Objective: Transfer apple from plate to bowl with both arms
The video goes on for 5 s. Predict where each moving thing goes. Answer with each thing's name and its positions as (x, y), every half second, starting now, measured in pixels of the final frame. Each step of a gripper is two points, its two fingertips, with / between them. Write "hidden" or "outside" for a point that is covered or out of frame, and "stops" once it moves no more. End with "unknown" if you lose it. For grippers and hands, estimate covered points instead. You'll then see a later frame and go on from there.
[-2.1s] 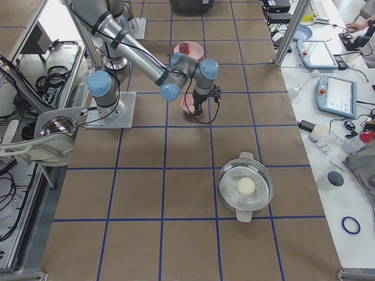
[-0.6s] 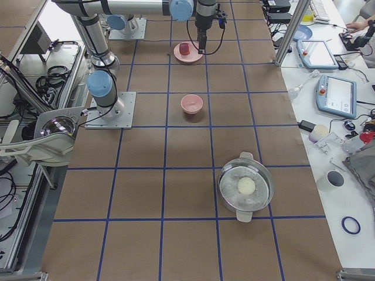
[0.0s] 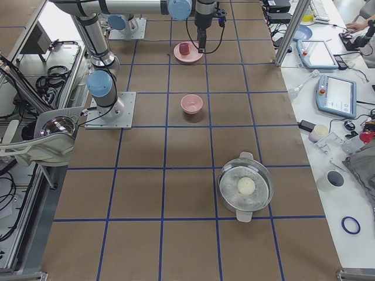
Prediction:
left gripper: outside outside outside outside outside (190, 44)/(190, 40) (186, 48)/(186, 44) (185, 50)/(185, 46) (185, 49)/(185, 46) (188, 48)/(188, 45) (192, 47)/(192, 43)
right gripper: (201, 53)/(201, 49) (202, 60)/(202, 55) (204, 66)/(204, 61) (203, 88)/(203, 83) (201, 107)/(201, 102) (196, 115)/(197, 110) (193, 115)/(194, 112) (193, 105)/(193, 103) (194, 91)/(194, 88) (196, 84)/(197, 81) (200, 83)/(200, 79)

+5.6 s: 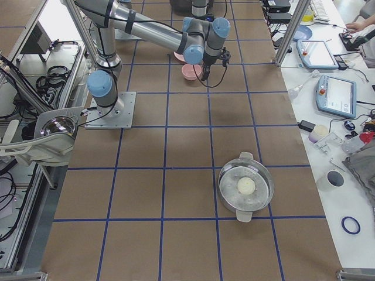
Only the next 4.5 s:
left gripper: (197, 45)/(197, 42) (194, 60)/(194, 56) (191, 70)/(191, 66) outside outside outside outside outside outside outside
right gripper: (204, 81)/(204, 76) (205, 83)/(205, 78) (206, 83)/(206, 78) (207, 80)/(207, 75) (209, 76)/(209, 72) (209, 71)/(209, 66) (206, 58)/(206, 54) (205, 56)/(205, 52) stops

